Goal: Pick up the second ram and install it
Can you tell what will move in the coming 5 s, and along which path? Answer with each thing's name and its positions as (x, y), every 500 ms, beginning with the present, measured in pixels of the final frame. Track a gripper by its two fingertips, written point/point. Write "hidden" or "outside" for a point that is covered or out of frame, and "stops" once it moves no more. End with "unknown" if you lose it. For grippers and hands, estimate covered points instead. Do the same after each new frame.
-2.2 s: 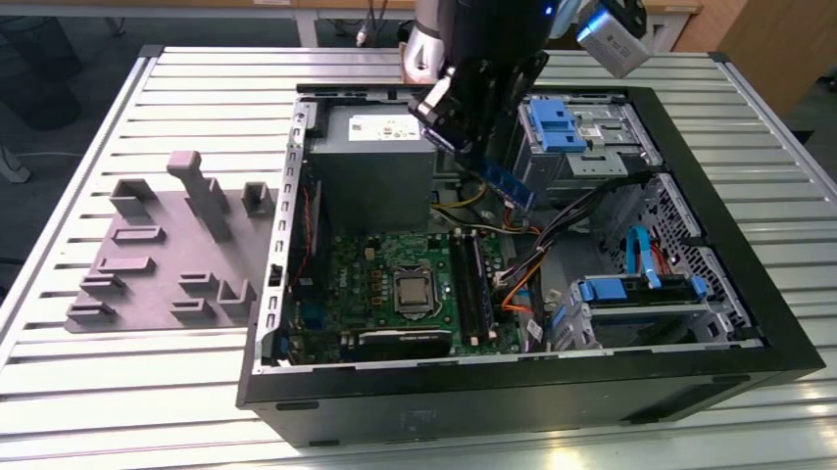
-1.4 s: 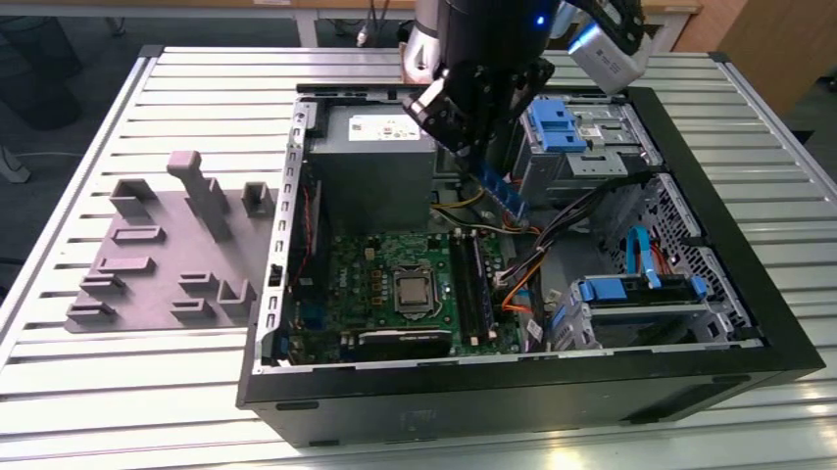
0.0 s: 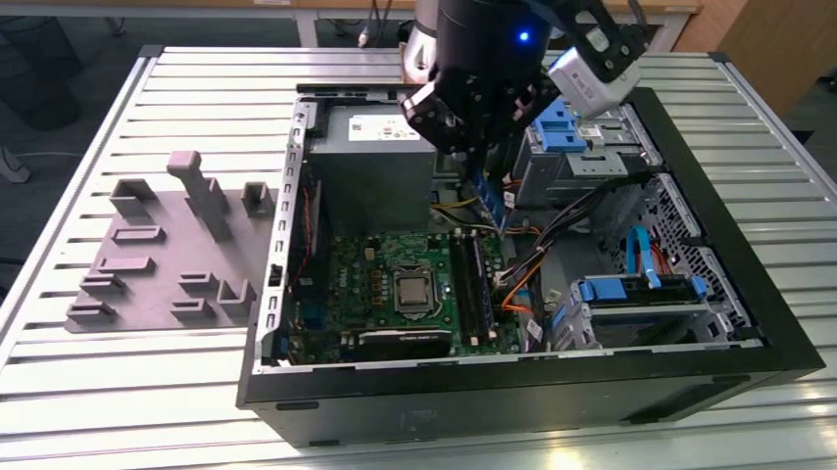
blue RAM stick: (477, 180) (476, 184) (475, 188) (473, 193) (473, 196) (472, 202) (471, 211) (470, 220) (468, 228) (467, 233) (466, 234)
gripper: (468, 174)/(464, 175) (469, 176)/(464, 177) (469, 178)/(465, 179) (469, 181)/(465, 181) (467, 182)/(463, 182) (466, 186)/(462, 186) (465, 191)/(461, 191) (464, 197)/(460, 197) (462, 203)/(458, 203) (461, 208)/(457, 208) (460, 209)/(456, 209)

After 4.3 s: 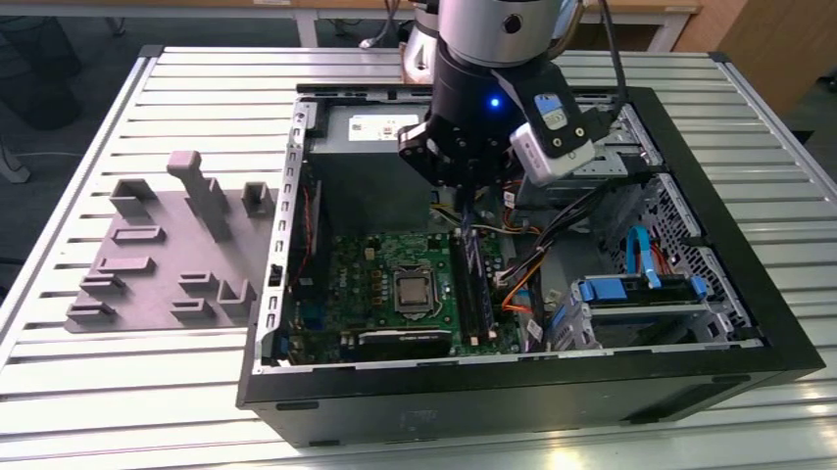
blue RAM stick: (467, 232) (466, 234) (466, 235) (465, 236) (464, 238) (463, 243) (462, 248) (461, 252) (460, 256) stops
gripper: (461, 206)/(457, 206) (460, 209)/(456, 209) (460, 209)/(456, 209) (459, 209)/(455, 209) (459, 211)/(455, 211) (458, 216)/(454, 216) (456, 221)/(452, 221) (455, 226)/(451, 226) (455, 231)/(451, 231) stops

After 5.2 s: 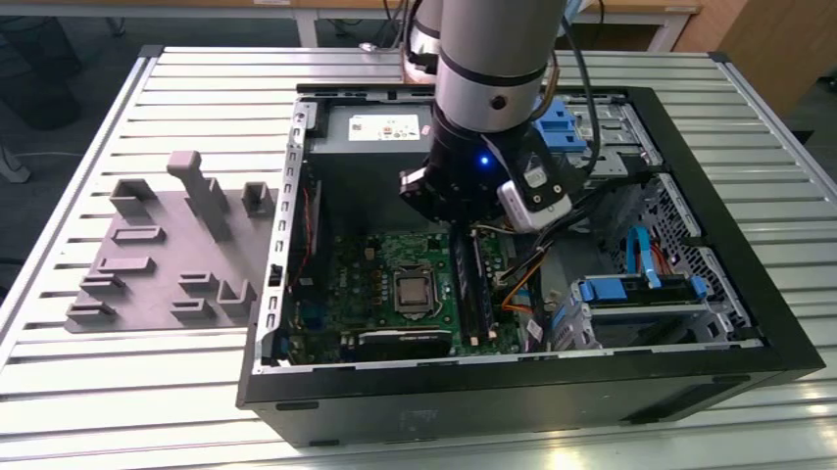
gripper: (455, 237)/(451, 237) (458, 240)/(454, 240) (456, 244)/(453, 244) (456, 249)/(452, 249) (455, 252)/(451, 252) (455, 252)/(451, 252) (455, 255)/(452, 255) (455, 256)/(452, 256) (456, 257)/(452, 257) (457, 259)/(453, 260) (457, 263)/(454, 263)

